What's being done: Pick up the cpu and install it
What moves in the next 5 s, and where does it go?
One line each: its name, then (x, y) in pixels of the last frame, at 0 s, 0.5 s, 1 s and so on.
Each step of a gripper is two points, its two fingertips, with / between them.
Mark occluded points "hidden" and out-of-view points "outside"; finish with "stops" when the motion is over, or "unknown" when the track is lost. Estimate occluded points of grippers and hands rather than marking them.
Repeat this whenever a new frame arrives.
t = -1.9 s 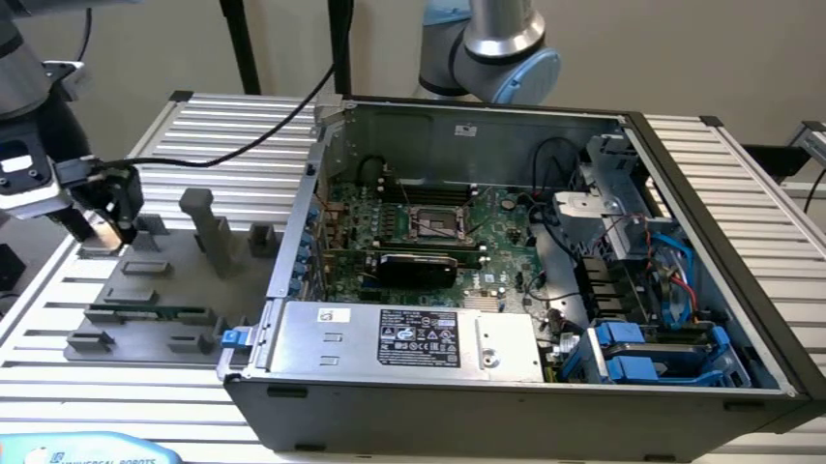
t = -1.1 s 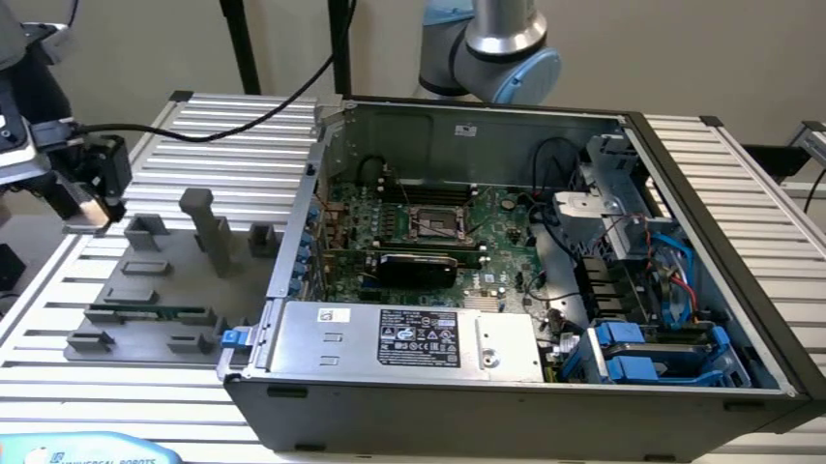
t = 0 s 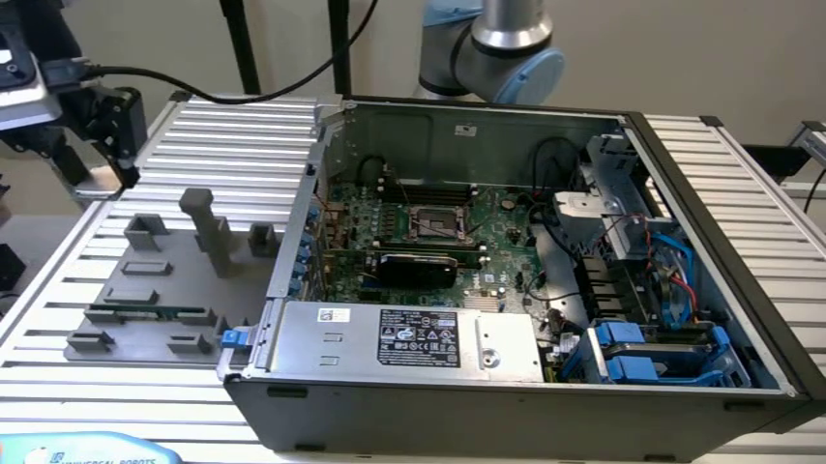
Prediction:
square silver CPU: (101, 183) (114, 166) (131, 154) (153, 150) (177, 148) (202, 146) (227, 144) (253, 144) (278, 144) (303, 143) (328, 142)
gripper: (131, 185)/(86, 184) (145, 168)/(98, 167) (161, 155)/(114, 153) (184, 151)/(136, 149) (208, 150)/(160, 148) (233, 149)/(186, 147) (258, 148)/(211, 146) (282, 147)/(236, 145) (306, 146)/(260, 145) (330, 146)/(284, 145) (353, 146)/(307, 144)

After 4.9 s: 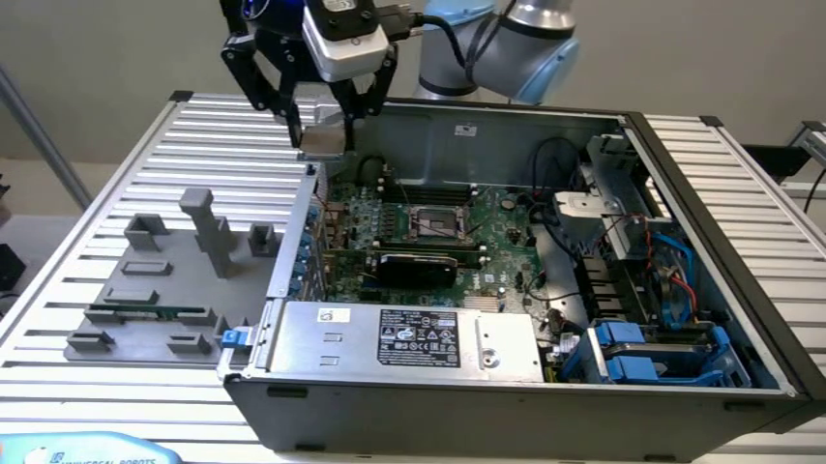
square silver CPU: (323, 142) (347, 142) (369, 142) (386, 140) (402, 139) (417, 138) (431, 137) (439, 138) (443, 140) (448, 143) (450, 144)
gripper: (348, 146)/(302, 144) (372, 146)/(326, 144) (393, 145)/(349, 143) (408, 144)/(366, 142) (422, 142)/(382, 141) (437, 141)/(398, 140) (450, 141)/(412, 139) (461, 141)/(425, 139) (468, 145)/(432, 144) stops

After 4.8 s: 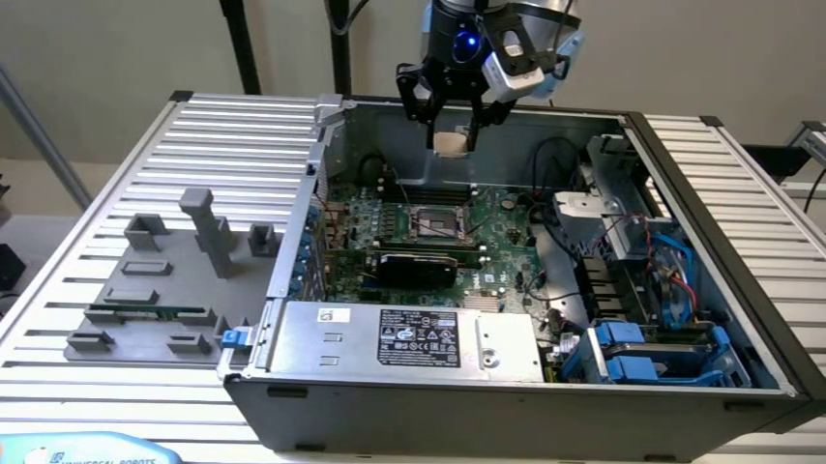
gripper: (468, 148)/(433, 146) (468, 148)/(433, 146) (468, 148)/(433, 146) (468, 148)/(433, 146) (469, 150)/(434, 146) (470, 151)/(435, 145) (471, 154)/(436, 146) (471, 157)/(437, 148) (470, 161)/(438, 150) (470, 165)/(440, 152) (469, 168)/(441, 154)

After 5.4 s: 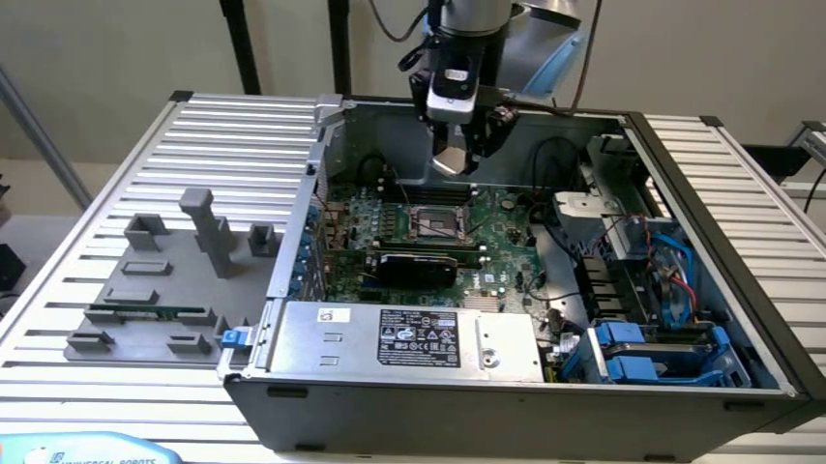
square silver CPU: (450, 161) (450, 164) (449, 167) (449, 170) (448, 173) (448, 176) (447, 179) (446, 183) (444, 187) (443, 191) (441, 195)
gripper: (469, 171)/(442, 156) (468, 175)/(443, 158) (467, 178)/(444, 160) (466, 182)/(446, 163) (464, 186)/(447, 166) (463, 189)/(448, 168) (461, 193)/(449, 171) (459, 196)/(450, 174) (457, 200)/(451, 178) (455, 204)/(450, 182) (446, 207)/(443, 185)

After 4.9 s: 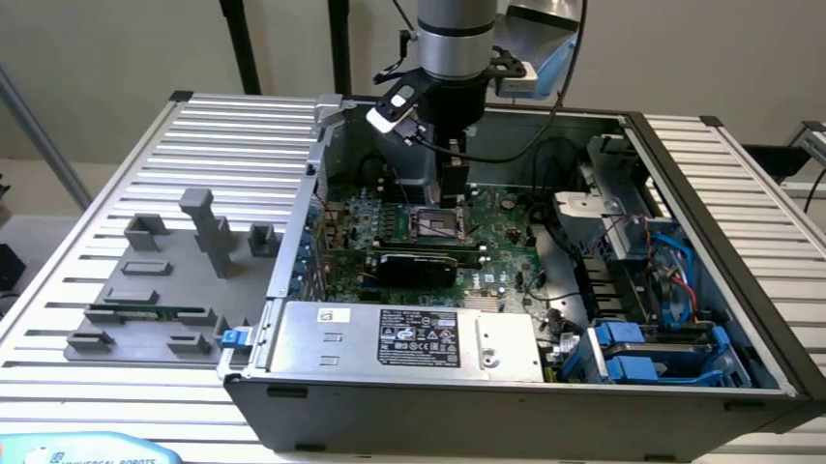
square silver CPU: (441, 195) (439, 198) (438, 201) (438, 202) (439, 204) (440, 206) (439, 209) (439, 211) stops
gripper: (448, 207)/(445, 184) (443, 210)/(441, 187) (442, 213)/(440, 191) (442, 216)/(441, 194) (444, 217)/(442, 195) (444, 218)/(442, 196) (443, 222)/(441, 200) (443, 224)/(441, 202) stops

